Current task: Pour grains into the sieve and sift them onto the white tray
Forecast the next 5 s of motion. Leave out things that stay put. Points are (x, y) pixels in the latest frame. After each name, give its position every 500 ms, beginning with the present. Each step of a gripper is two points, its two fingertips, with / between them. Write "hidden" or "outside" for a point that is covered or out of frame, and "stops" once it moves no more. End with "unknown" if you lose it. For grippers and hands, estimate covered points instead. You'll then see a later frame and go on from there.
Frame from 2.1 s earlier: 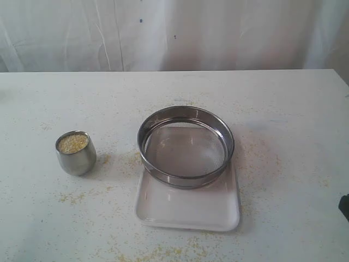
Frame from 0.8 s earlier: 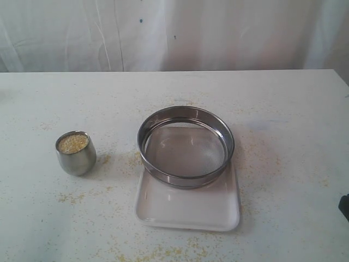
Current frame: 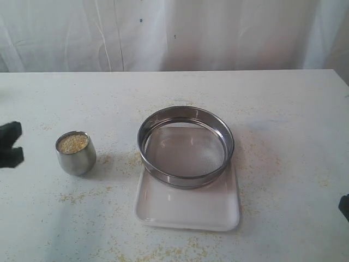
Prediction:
small steel cup: (76, 153) (76, 153) (76, 153) (76, 153) (76, 153) (76, 153) (77, 152) (80, 150) (85, 147) (89, 145) (104, 122)
yellow and white grains: (73, 144) (73, 144) (73, 144) (73, 144) (73, 144) (73, 144) (75, 143) (78, 141) (83, 138) (87, 136) (105, 114)
robot's left gripper: outside (11, 150)/(54, 145) (28, 159)/(69, 155) (36, 142)/(75, 139) (38, 139)/(77, 134) (38, 145)/(77, 140) (41, 134)/(79, 129) (43, 134)/(78, 129) (58, 133)/(91, 132) (59, 127)/(93, 128) (68, 103)/(103, 107)

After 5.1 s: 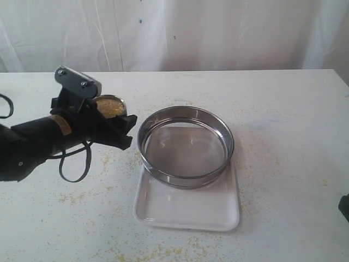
small steel cup: (107, 116) (156, 112) hidden hidden (156, 91) (160, 91) (158, 84) (129, 62) (45, 139) (34, 145) (30, 153)
yellow and white grains: (109, 108) (168, 108) (187, 147) (184, 154) (185, 157) (189, 157) hidden (189, 157) stops
robot's left gripper: (77, 93)/(111, 100) (131, 83)/(156, 107) (140, 85)/(150, 119) (136, 74)/(134, 110) (151, 69)/(131, 99) (152, 69)/(125, 95) (159, 64)/(132, 92) (77, 31)/(107, 72) (3, 119)/(46, 124) outside/(33, 120) outside/(29, 139)

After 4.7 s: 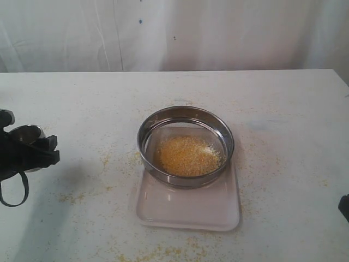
small steel cup: (28, 148) (31, 156) stops
robot's left gripper: outside/(28, 128) outside/(29, 137) outside/(31, 138) outside/(30, 135) outside/(4, 126) outside outside outside outside outside outside

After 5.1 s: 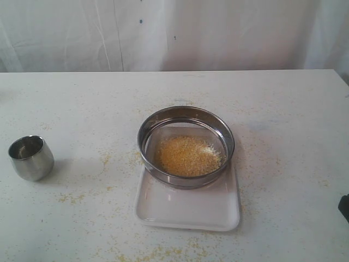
round steel sieve: (186, 147) (186, 147) (186, 147) (186, 147) (186, 147) (186, 147) (186, 147) (187, 145) (188, 144) (189, 140) (179, 148)
yellow and white grains: (189, 157) (189, 157) (189, 157) (189, 157) (189, 157) (189, 157) (189, 157) (190, 157) (191, 157) (191, 161) (186, 175)
robot's right gripper: (346, 205)/(346, 205) (346, 205)/(346, 205) (348, 194)/(348, 194) outside (220, 104)/(248, 88) (207, 125)/(227, 115) (208, 140)/(221, 133) (210, 138)/(214, 136) (220, 123)/(222, 122) (221, 127)/(223, 126) (221, 139)/(223, 138)

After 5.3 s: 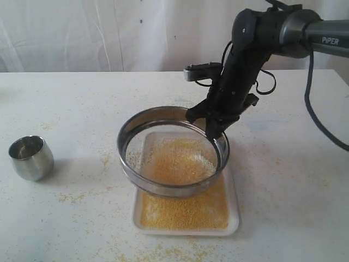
round steel sieve: (173, 152) (171, 150) (182, 160) (175, 159) (170, 164) (178, 165) (177, 157) (176, 149) (177, 154) (176, 164) (177, 151)
robot's right gripper: (210, 137)/(211, 137) (203, 135)/(204, 134) (212, 137)/(214, 137) (204, 133)/(206, 132) (203, 137)/(204, 136) (207, 135)/(208, 134) (198, 129)/(200, 129) (213, 128)/(215, 127) (212, 133)/(214, 132) (213, 131)/(215, 131) (217, 127)/(219, 126)

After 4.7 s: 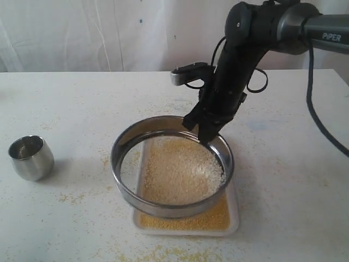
round steel sieve: (173, 167) (179, 140) (178, 154) (184, 148) (178, 153) (174, 158) (180, 159) (188, 149) (176, 162) (187, 159) (182, 146)
robot's right gripper: (205, 140)/(206, 140) (218, 121)/(220, 120) (207, 128)/(209, 127) (228, 122)/(230, 122) (222, 130)/(223, 129) (203, 138)/(205, 137) (239, 130)/(241, 129) (210, 135)/(212, 134) (226, 129)/(228, 129) (217, 132)/(218, 132) (217, 131)/(218, 130)

